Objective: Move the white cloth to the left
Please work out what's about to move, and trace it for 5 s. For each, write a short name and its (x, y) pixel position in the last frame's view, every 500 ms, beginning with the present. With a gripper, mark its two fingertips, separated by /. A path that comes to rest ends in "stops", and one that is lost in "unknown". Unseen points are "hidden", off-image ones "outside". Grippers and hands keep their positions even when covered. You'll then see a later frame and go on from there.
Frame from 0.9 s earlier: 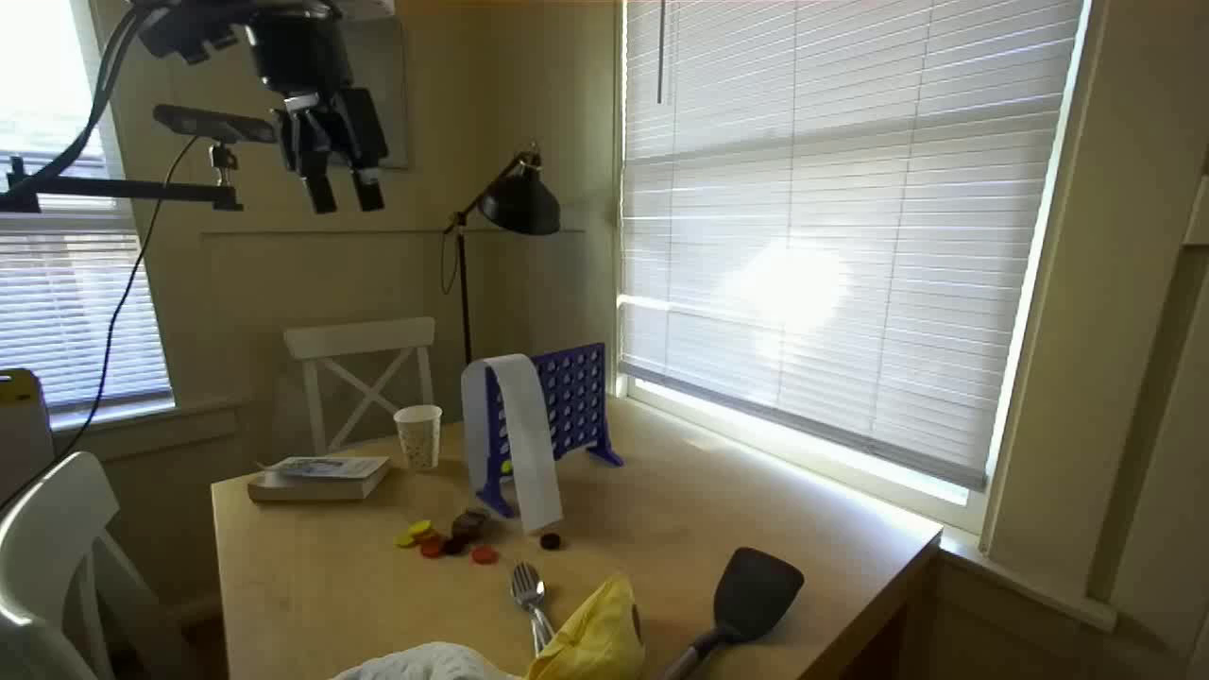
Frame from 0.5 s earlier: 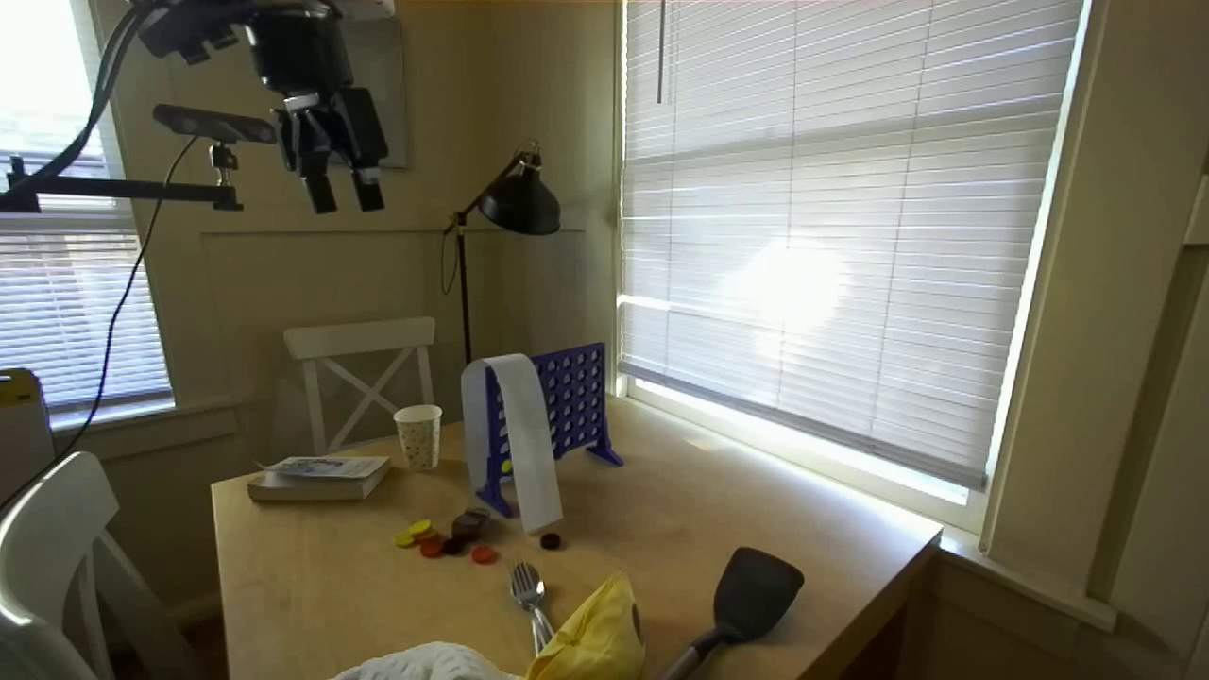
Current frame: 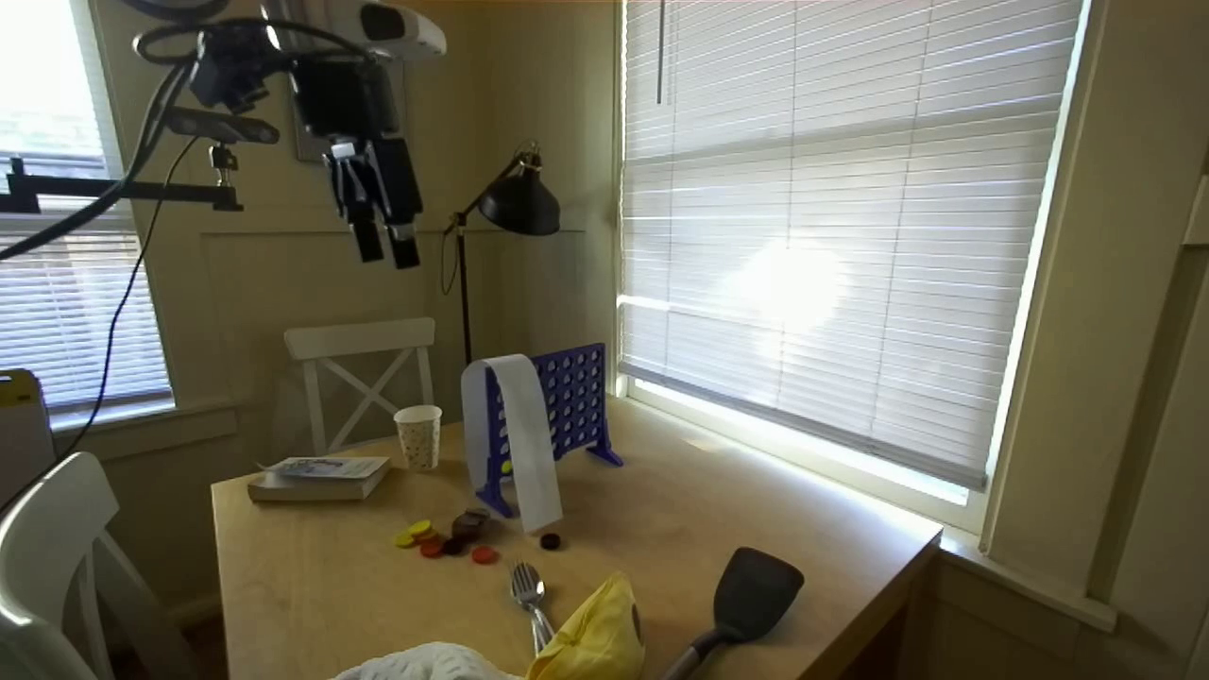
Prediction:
white cloth: (425, 671) (425, 671) (425, 671) (425, 671) (425, 671) (425, 671) (425, 671) (421, 670) (413, 666) (363, 593) (278, 540)
gripper: (409, 266)/(378, 261) (404, 436)/(405, 389) (396, 521)/(417, 450) (416, 512)/(432, 448) (432, 620)/(461, 552) outside/(459, 627) outside/(476, 645) outside/(467, 662) (444, 662)/(445, 657) (366, 522)/(367, 517) (276, 435)/(275, 431)

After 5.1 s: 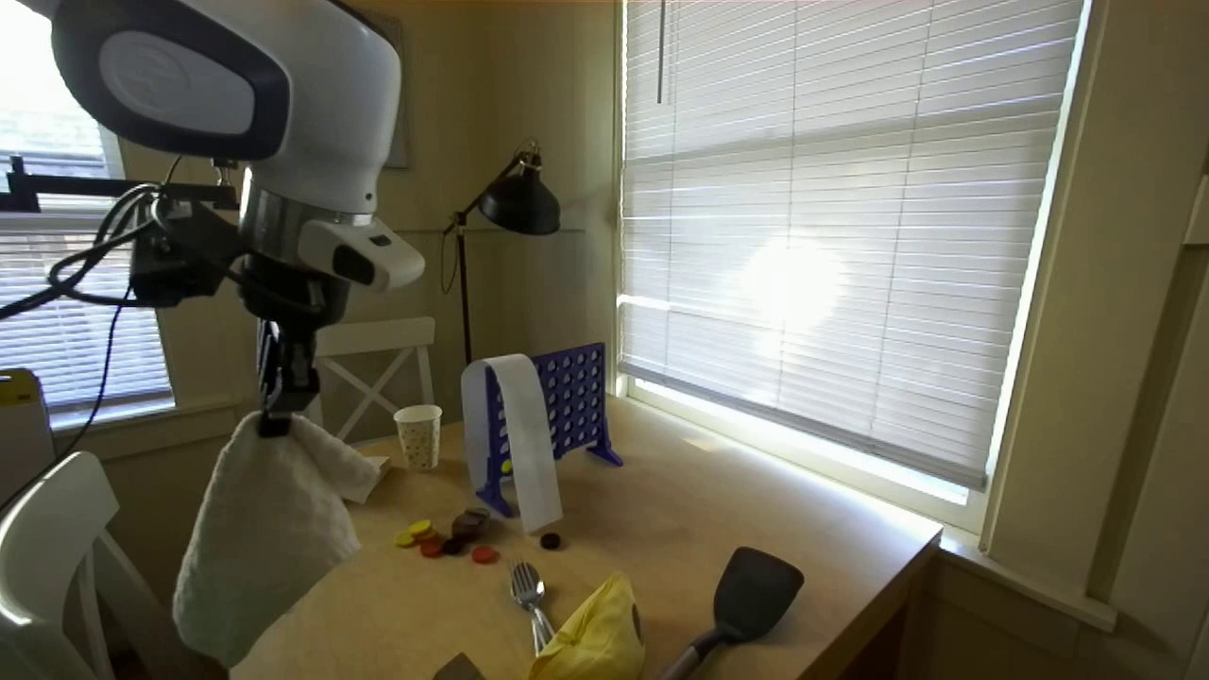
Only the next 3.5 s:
white cloth: (266, 533) (277, 539) (357, 523) (369, 497) (344, 527) stops
gripper: (274, 435)/(273, 431) (293, 436)/(292, 432) (352, 441)/(351, 438) (372, 417)/(371, 414) (361, 443)/(351, 427) (390, 447)/(365, 412) (408, 458)/(376, 423) (404, 379)/(371, 344)

